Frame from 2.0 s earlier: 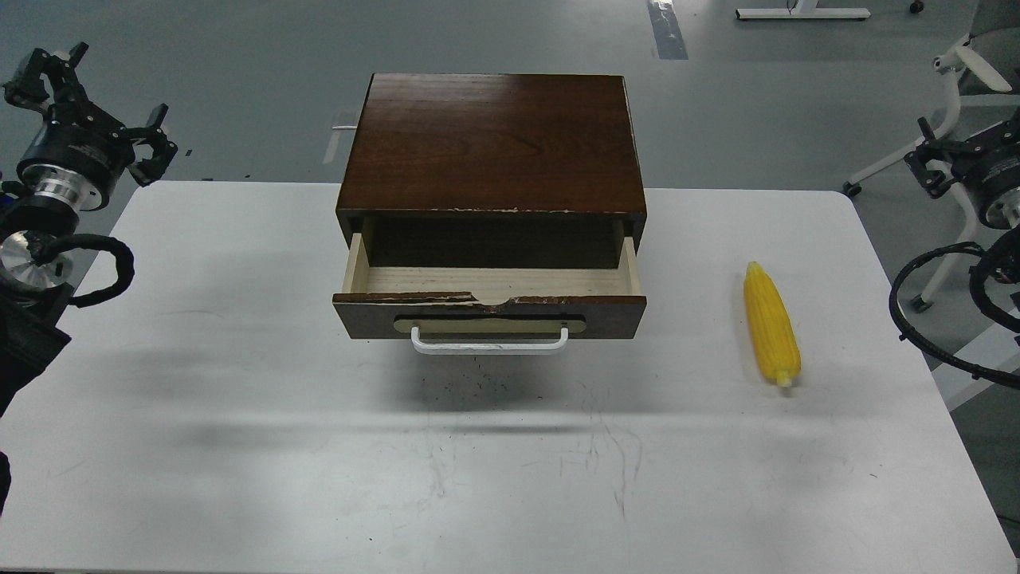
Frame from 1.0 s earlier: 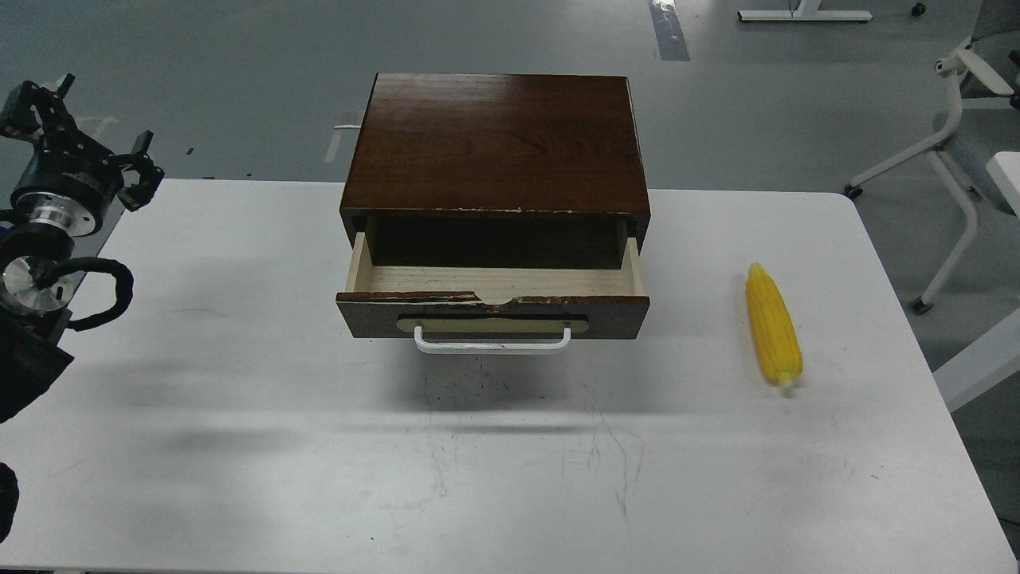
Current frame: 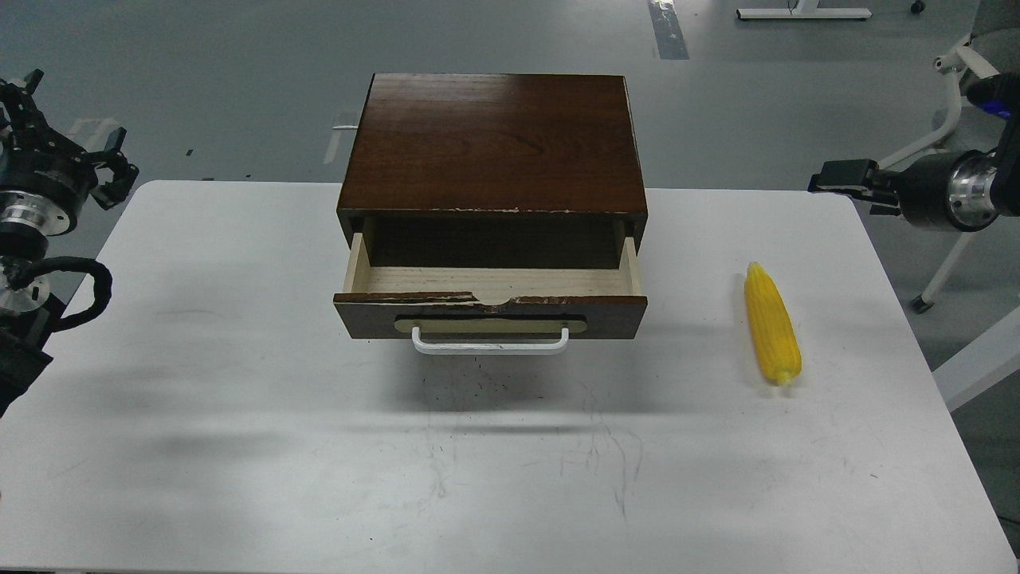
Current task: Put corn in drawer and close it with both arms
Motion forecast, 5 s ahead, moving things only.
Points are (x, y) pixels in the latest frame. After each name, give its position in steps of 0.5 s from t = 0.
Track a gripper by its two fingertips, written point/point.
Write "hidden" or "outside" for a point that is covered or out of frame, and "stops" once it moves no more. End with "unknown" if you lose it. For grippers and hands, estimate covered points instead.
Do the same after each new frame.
yellow corn cob: (771, 325) (771, 325) (772, 261) (773, 173) (698, 107) (517, 176) (511, 236) (523, 266) (531, 273) stops
robot's left gripper: (34, 73)/(113, 124) (27, 77)/(106, 128) (30, 80)/(108, 131) (15, 79)/(95, 131) (28, 70)/(103, 125) (24, 78)/(98, 133) (5, 77)/(82, 133) outside/(71, 129) outside outside outside
robot's right gripper: (822, 176)/(878, 201) (777, 272)/(829, 286) (767, 333)/(788, 337) (796, 253)/(796, 253) (676, 87)/(676, 87) (543, 192)/(543, 192) (543, 264)/(547, 223) (540, 288)/(546, 224) (502, 135)/(547, 78) outside outside

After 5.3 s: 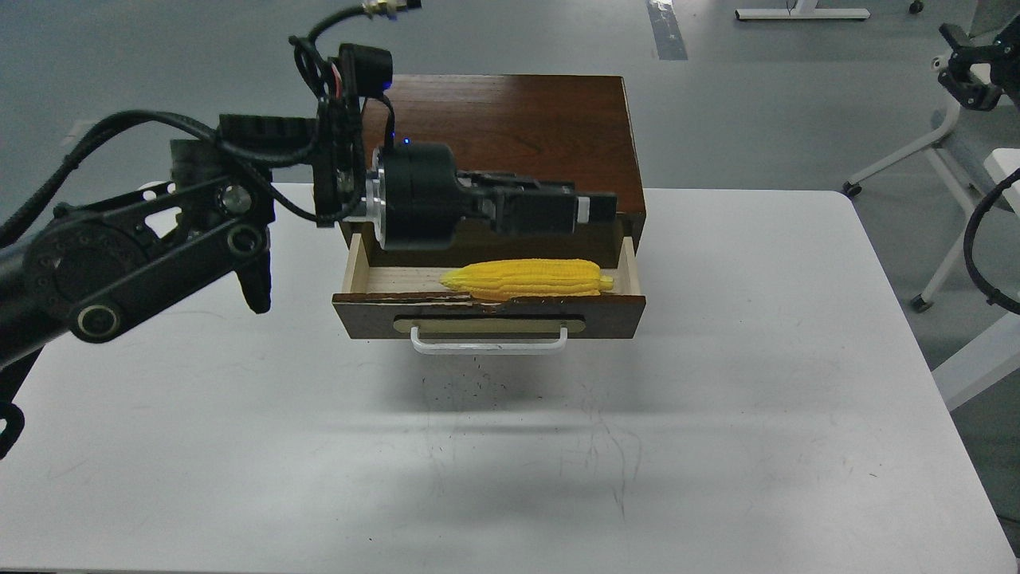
yellow corn cob: (529, 279) (529, 279) (529, 279) (528, 278) (526, 270) (522, 238) hidden hidden hidden hidden hidden
wooden drawer with white handle: (489, 289) (489, 289) (489, 289) (489, 289) (489, 282) (489, 254) (490, 245) (491, 242) (491, 236) stops
robot's left gripper: (612, 213)/(577, 202) (561, 375)/(561, 375) (518, 365)/(518, 365) (498, 370)/(498, 370) (479, 347)/(479, 347) (452, 318)/(452, 318) (439, 306)/(439, 306) (442, 305)/(442, 305) (432, 289)/(432, 289) (430, 278)/(430, 278) (495, 250)/(491, 247)
robot's right gripper: outside/(960, 26) outside/(980, 72) outside/(981, 77) outside/(981, 79) outside/(981, 81) outside/(982, 81) outside/(982, 82) stops

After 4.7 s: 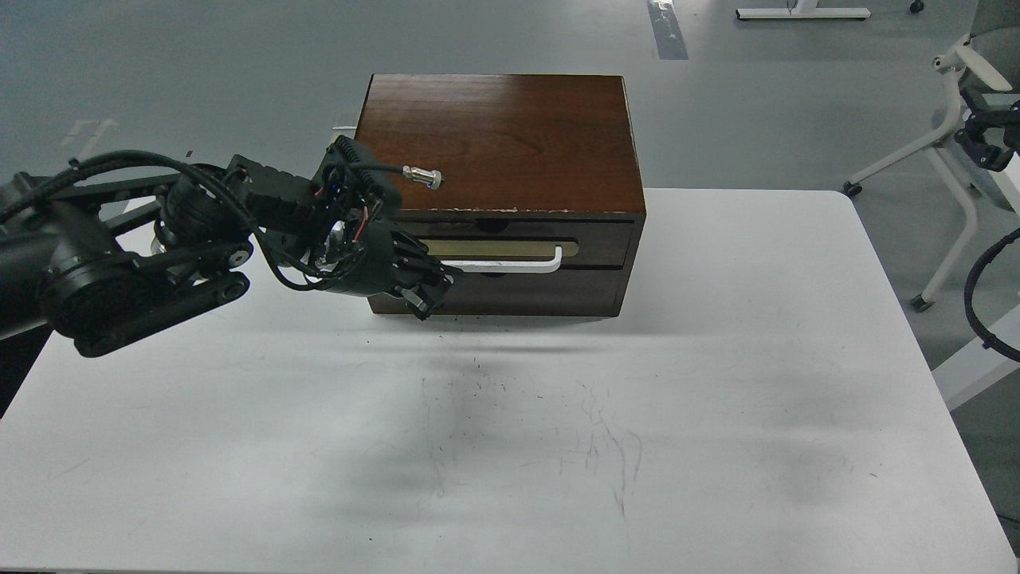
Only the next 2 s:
robot's left gripper: (450, 286)/(450, 286) (443, 51)/(426, 94) outside outside/(97, 91) (28, 128)/(113, 171)
robot's right gripper: outside/(981, 90) outside/(1004, 74) outside/(988, 69) outside/(963, 99) (982, 123)/(898, 160)

